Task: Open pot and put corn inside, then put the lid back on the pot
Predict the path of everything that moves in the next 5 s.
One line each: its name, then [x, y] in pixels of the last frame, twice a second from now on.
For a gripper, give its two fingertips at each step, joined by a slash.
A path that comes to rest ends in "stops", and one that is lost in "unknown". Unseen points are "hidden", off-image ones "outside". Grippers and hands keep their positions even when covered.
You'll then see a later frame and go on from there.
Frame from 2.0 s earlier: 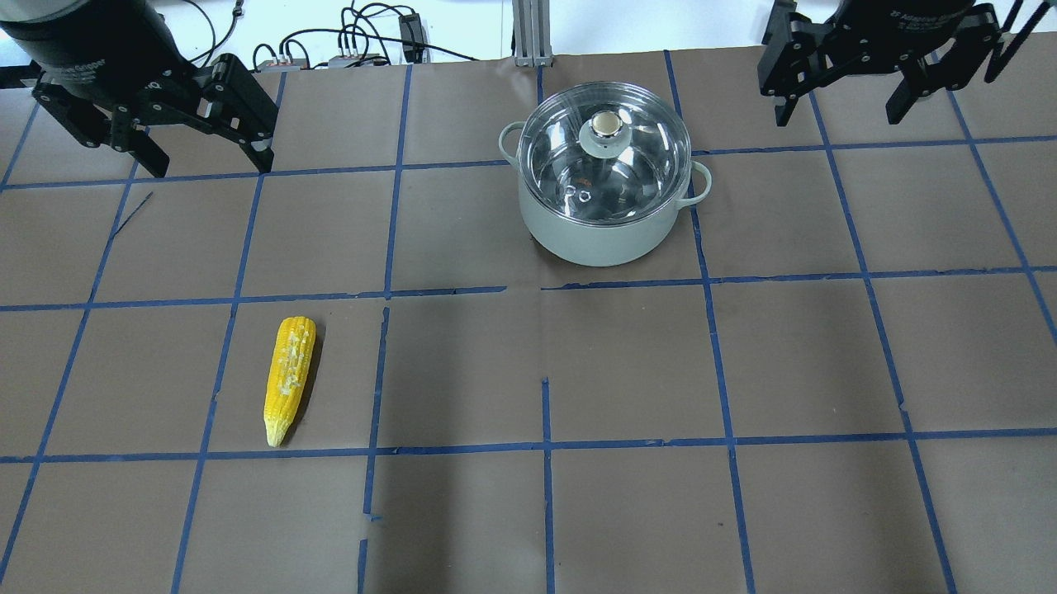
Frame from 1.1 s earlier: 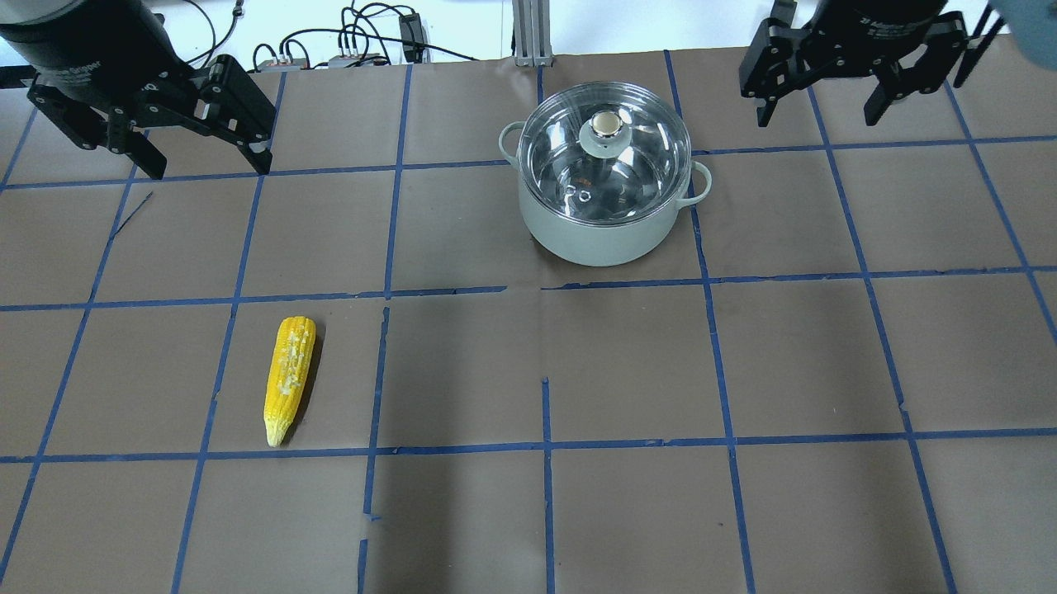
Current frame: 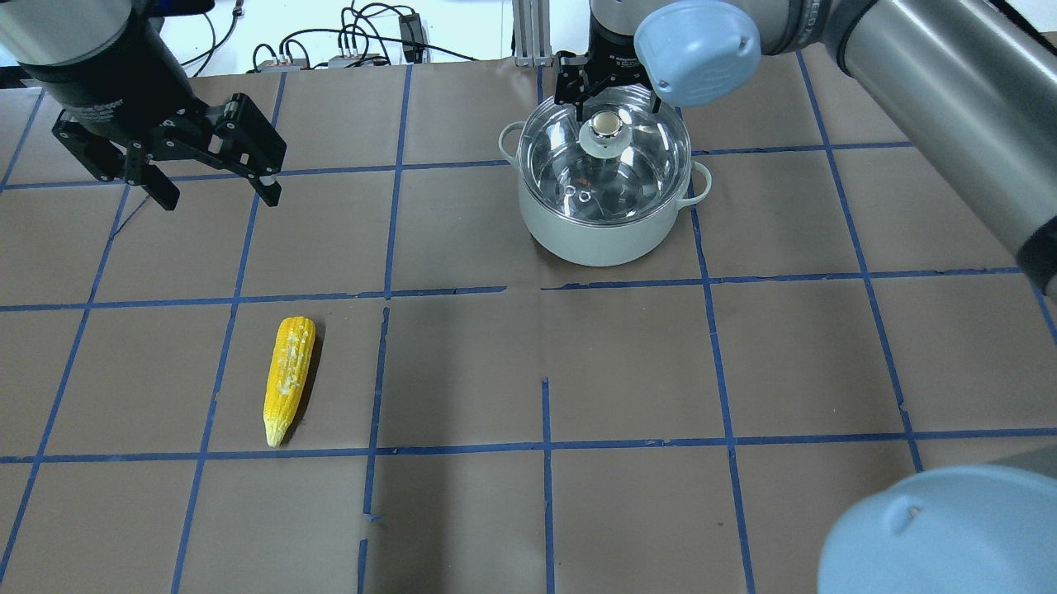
glass pot lid: [604, 152] [604, 152] [604, 152] [604, 152] [604, 152] [604, 152] [626, 129] [679, 108] [741, 143] [763, 198] [769, 194]
robot's left gripper: [180, 203]/[274, 199] [195, 227]/[285, 222] [194, 230]/[284, 225] [196, 231]/[285, 226] [195, 232]/[284, 228] [192, 230]/[282, 225] [179, 229]/[267, 225] [183, 291]/[255, 291] [236, 338]/[297, 341] [259, 345]/[315, 350] [277, 352]/[317, 356]
robot's right gripper: [582, 116]/[650, 110] [577, 119]/[641, 111] [576, 121]/[636, 114] [577, 128]/[633, 121] [578, 134]/[629, 127] [589, 136]/[622, 132] [598, 110]/[633, 106] [669, 66]/[709, 61] [724, 100]/[772, 95] [743, 168]/[791, 164] [751, 166]/[802, 163]

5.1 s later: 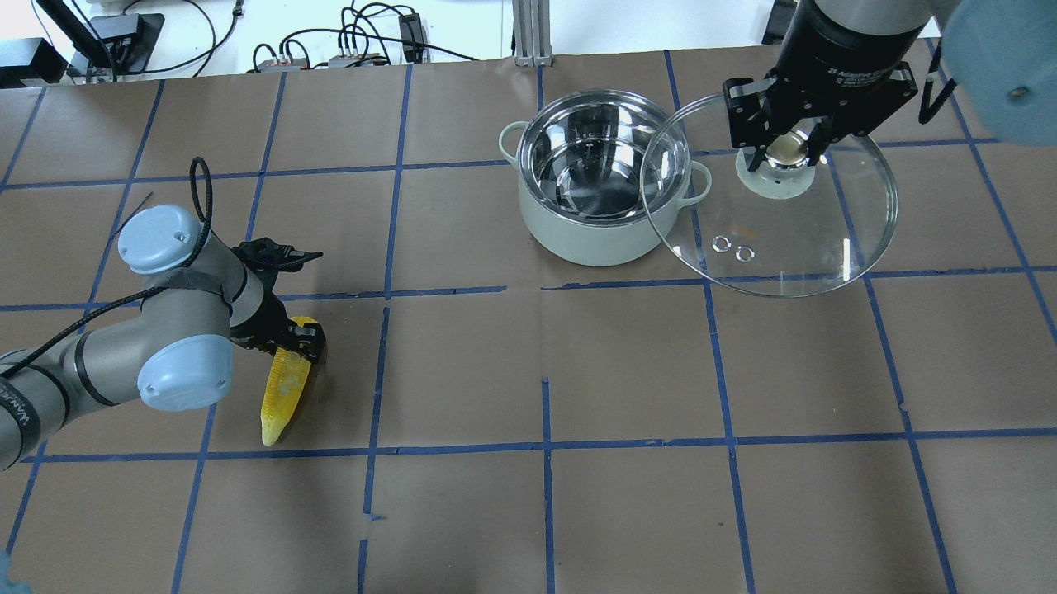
glass pot lid: [770, 193] [765, 191] [766, 191] [766, 191] [766, 191] [766, 191] [766, 191] [766, 191] [749, 183] [713, 166] [671, 158]
yellow corn cob: [287, 380] [298, 351] [358, 289] [450, 205] [519, 151] [560, 137] [581, 146] [616, 171] stops
robot's left gripper: [278, 351]/[316, 355] [292, 327]/[312, 327] [351, 256]/[369, 255] [442, 177]/[461, 175] [513, 114]/[532, 112] [559, 105]/[577, 104] [566, 114]/[590, 113] [529, 92]/[592, 90] [443, 99]/[510, 96] [281, 165]/[357, 161] [206, 194]/[293, 188]
robot's right gripper: [750, 165]/[801, 162] [747, 163]/[798, 160] [748, 164]/[798, 161] [748, 165]/[799, 161] [748, 164]/[798, 161] [748, 165]/[798, 161] [748, 165]/[799, 161] [748, 165]/[798, 161] [739, 155]/[789, 151] [697, 140]/[742, 139] [651, 136]/[691, 136]

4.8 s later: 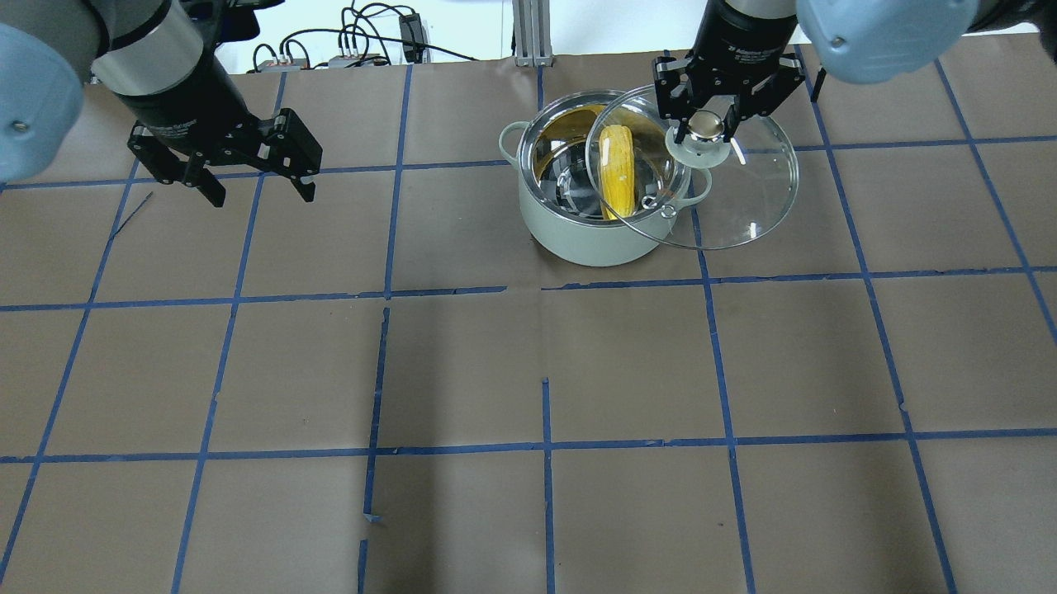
glass pot lid: [692, 163] [642, 150] [627, 147] [616, 145] [609, 144] [609, 147] [608, 149] stops
robot's left gripper: [224, 198]/[307, 193] [203, 190]/[291, 183] [205, 184]/[293, 178] [200, 172]/[288, 167] stops
robot's right gripper: [676, 139]/[718, 139] [624, 126]/[663, 125] [607, 114]/[642, 112] [599, 117]/[633, 115] [593, 125]/[627, 122] [593, 129]/[627, 126] [594, 132]/[628, 129] stops

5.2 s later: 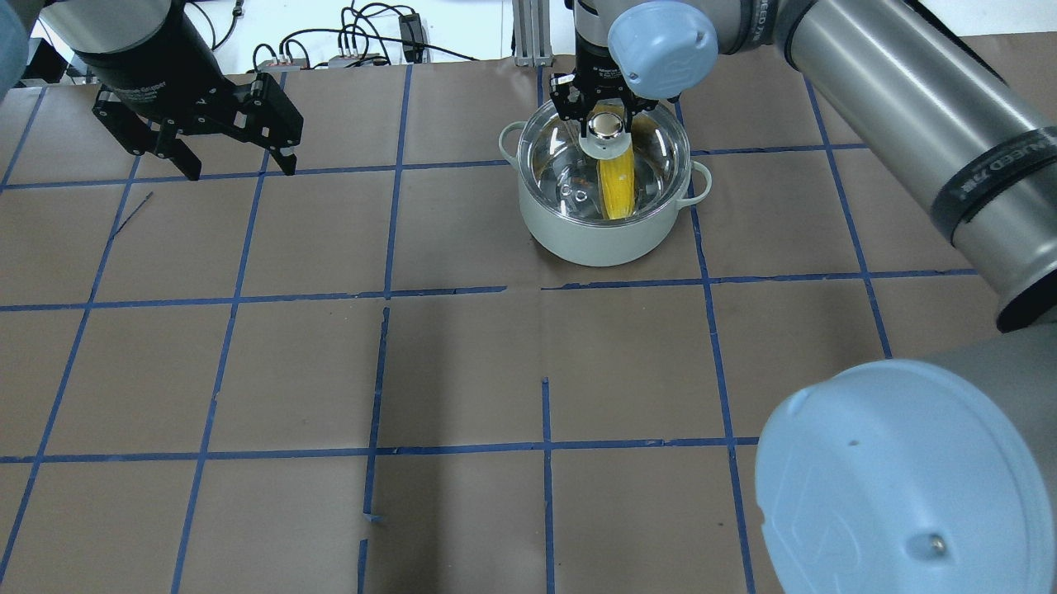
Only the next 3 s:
robot's right gripper: [586, 133]/[623, 130] [592, 115]/[638, 111] [636, 87]/[689, 84] [704, 108]/[769, 106] [722, 157]/[792, 159] stops

